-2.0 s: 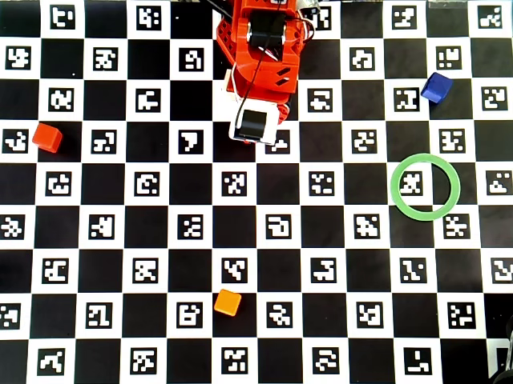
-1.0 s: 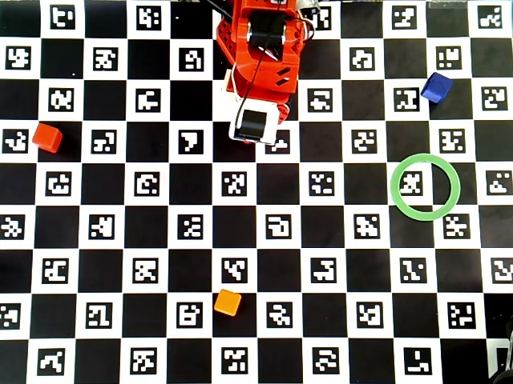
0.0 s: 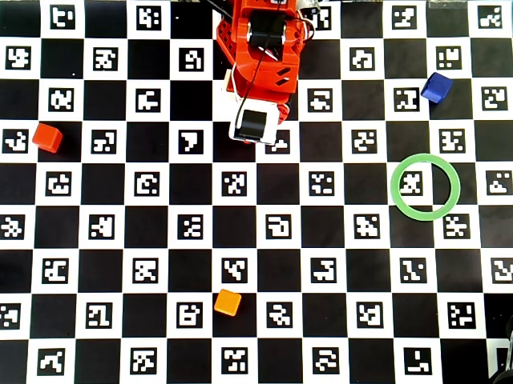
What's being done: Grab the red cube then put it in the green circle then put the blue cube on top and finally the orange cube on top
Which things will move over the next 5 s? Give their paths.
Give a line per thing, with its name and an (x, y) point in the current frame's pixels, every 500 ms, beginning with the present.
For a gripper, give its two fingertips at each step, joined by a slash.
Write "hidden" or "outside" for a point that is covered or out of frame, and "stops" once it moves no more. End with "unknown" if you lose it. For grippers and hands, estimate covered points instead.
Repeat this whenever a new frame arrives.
red robot gripper: (248, 142)/(251, 139) (248, 143)/(252, 140) (249, 143)/(252, 140) (249, 143)/(252, 140) (265, 134)/(260, 130) (225, 178)/(224, 144) (42, 173)/(63, 125) (2, 125)/(29, 85) (13, 138)/(41, 97) (22, 149)/(50, 108) (26, 160)/(53, 118)

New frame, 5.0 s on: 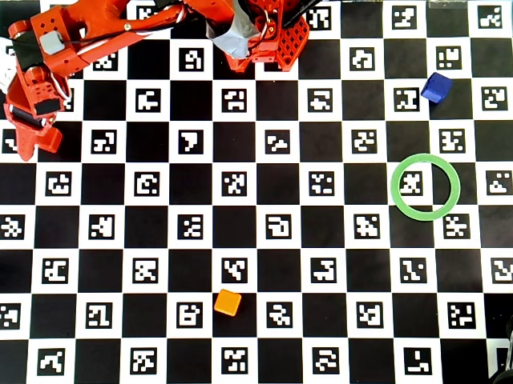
red cube: (47, 138) (47, 138) (47, 138) (50, 135) (62, 133) (95, 139) (194, 168) (314, 169) (401, 166) (441, 179) (437, 183)
red robot gripper: (26, 160)/(53, 118) (28, 168)/(55, 125) (28, 169)/(56, 126) (43, 152)/(59, 126) (56, 150)/(68, 124) (89, 156)/(100, 130) (188, 185)/(197, 157) (316, 187)/(315, 158) (406, 181)/(400, 155) (444, 198)/(439, 170) (440, 202)/(435, 174)

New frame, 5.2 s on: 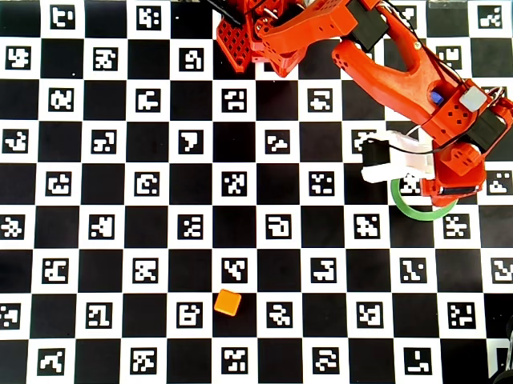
red robot gripper: (438, 204)/(434, 175) (441, 204)/(436, 175) (434, 203)/(430, 174) (434, 202)/(429, 173) (434, 201)/(429, 173) (434, 200)/(429, 172) (436, 207)/(428, 172) (438, 214)/(428, 171) (419, 188)/(412, 143) (411, 163)/(404, 116) (418, 139)/(411, 91)

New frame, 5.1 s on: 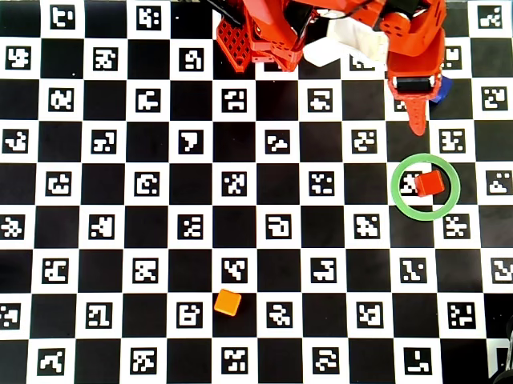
blue cube: (437, 87) (437, 87) (437, 87) (437, 87) (437, 87) (435, 89) (435, 89) (433, 95) (431, 101) (422, 106) (425, 111)
red robot gripper: (419, 134)/(412, 86) (431, 118)/(423, 71) (442, 101)/(433, 56) (444, 102)/(438, 58) (440, 113)/(438, 69) (434, 122)/(436, 78) (434, 117)/(436, 79) (434, 117)/(434, 85) (432, 119)/(432, 90) (425, 124)/(423, 95) (430, 128)/(425, 100)

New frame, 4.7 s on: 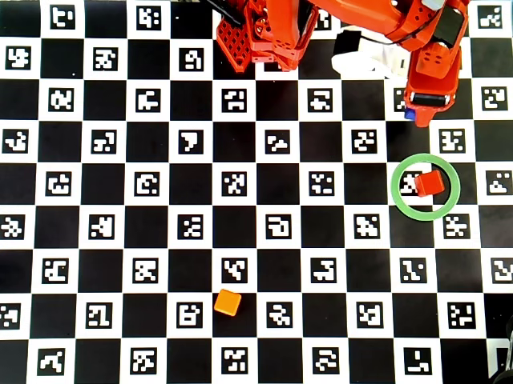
blue cube: (418, 108) (429, 113) (439, 118) (446, 128) (442, 158) (444, 175) (436, 184) (433, 182) (433, 178) stops
red robot gripper: (422, 126)/(419, 97) (436, 130)/(429, 102) (450, 135)/(439, 108) (461, 145)/(446, 118) (459, 175)/(442, 148) (460, 194)/(443, 166) (449, 203)/(435, 174) (445, 201)/(433, 172) (442, 201)/(431, 169) (444, 212)/(432, 166) (433, 203)/(426, 153)

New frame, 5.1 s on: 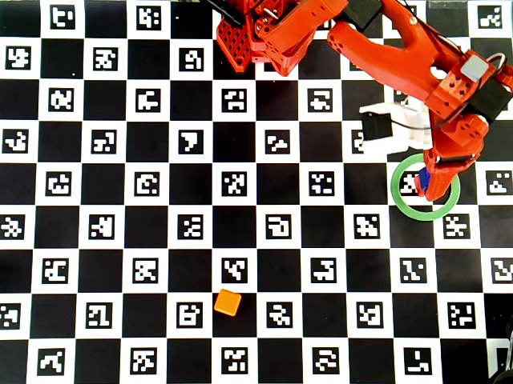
red robot gripper: (430, 200)/(425, 150) (386, 241)/(381, 190) (294, 283)/(294, 234) (259, 310)/(260, 262) (240, 330)/(245, 282) (222, 336)/(232, 290) (217, 336)/(228, 292) (212, 337)/(224, 294) (218, 329)/(226, 295) (221, 324)/(227, 295) (221, 323)/(228, 294)

